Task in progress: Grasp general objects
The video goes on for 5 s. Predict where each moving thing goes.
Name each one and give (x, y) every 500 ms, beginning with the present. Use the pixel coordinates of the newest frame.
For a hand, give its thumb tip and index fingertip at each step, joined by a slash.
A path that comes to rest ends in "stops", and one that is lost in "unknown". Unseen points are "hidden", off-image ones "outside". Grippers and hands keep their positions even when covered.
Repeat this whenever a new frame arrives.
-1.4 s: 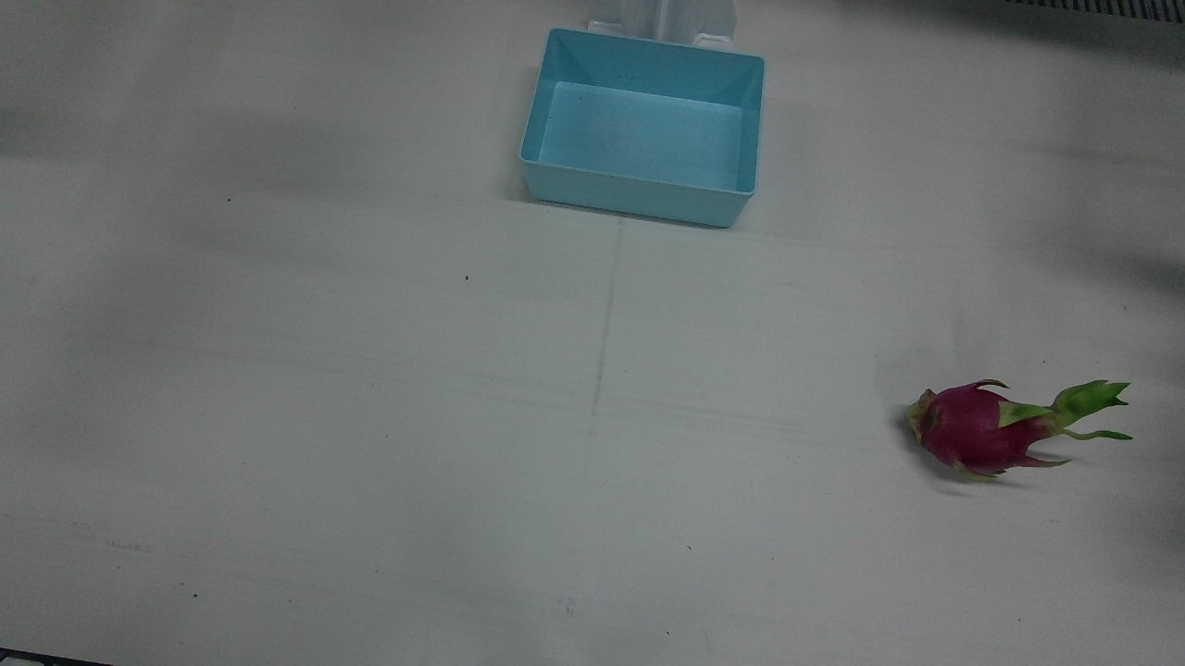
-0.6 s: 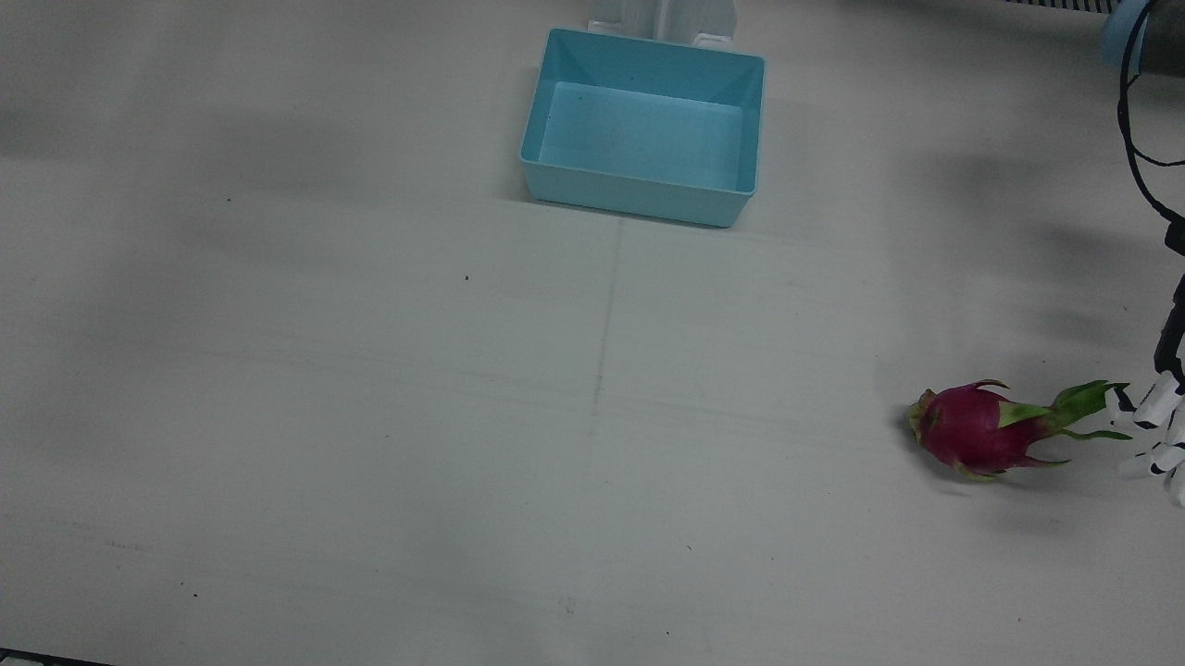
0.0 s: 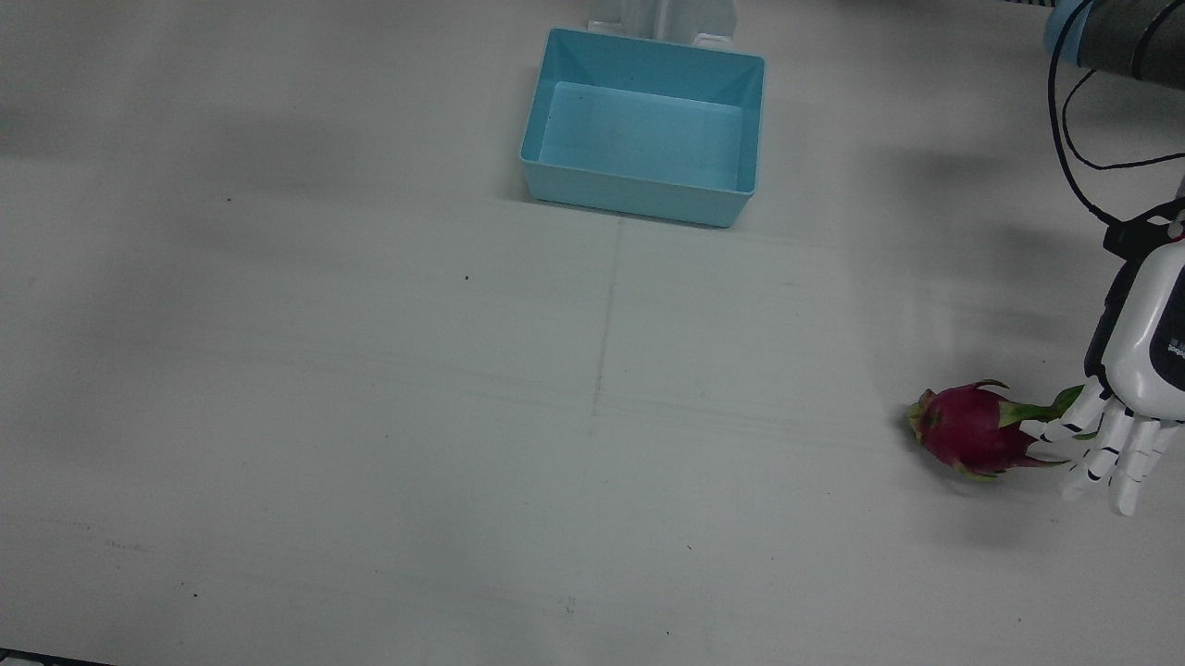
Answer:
pink dragon fruit: (992, 426) (992, 426) (992, 426) (992, 426) (992, 426) (991, 424) (989, 420) (987, 415) (985, 406) (984, 397) (955, 366)
white five-fingered robot hand: (1124, 426)/(1124, 511) (1088, 427)/(1090, 511) (1051, 428)/(1057, 511) (1027, 431)/(1033, 514) (1020, 436)/(1023, 523) (1013, 435)/(1008, 526) (1006, 428)/(989, 523) (1000, 420)/(973, 517) (999, 411)/(983, 497) (998, 401)/(993, 478) (968, 374)/(961, 440)

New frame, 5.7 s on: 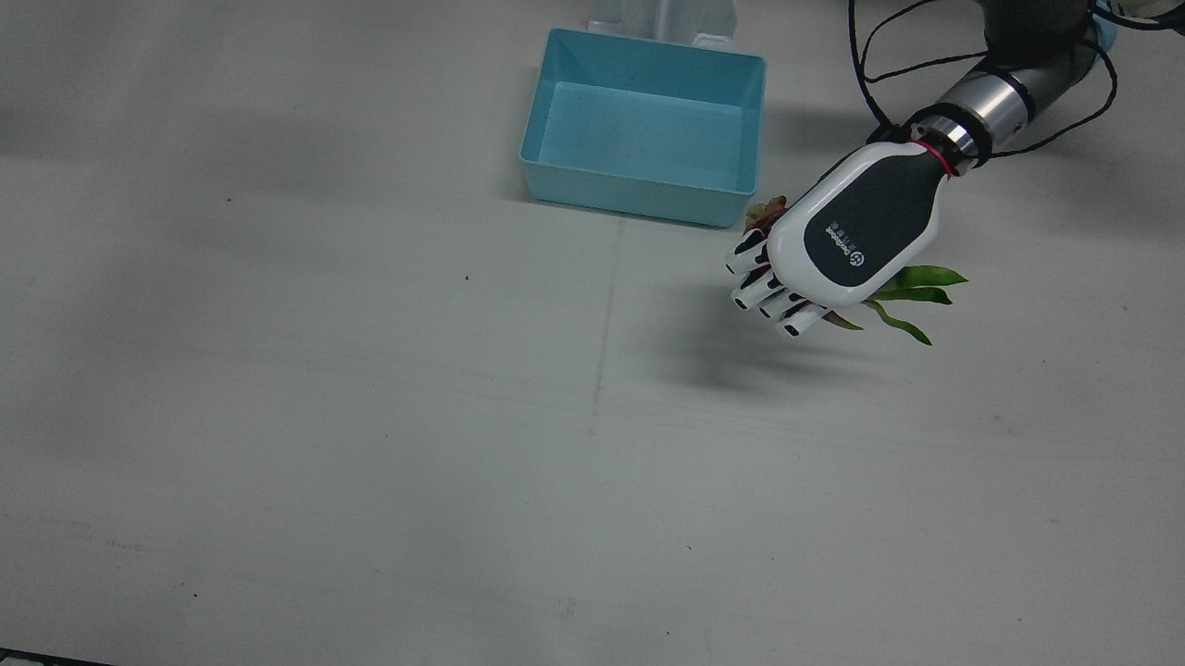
pink dragon fruit: (829, 257) (767, 181) (705, 104) (649, 45) (624, 72) (600, 98) (602, 103) (604, 108) stops
white five-fingered robot hand: (837, 285)/(792, 333) (770, 205)/(722, 238) (704, 126)/(651, 142) (647, 59)/(589, 61) (643, 60)/(568, 53) (642, 64)/(551, 49) (727, 155)/(627, 188) (813, 245)/(704, 326) (899, 335)/(780, 465) (998, 387)/(920, 505) (1098, 437)/(1061, 542)

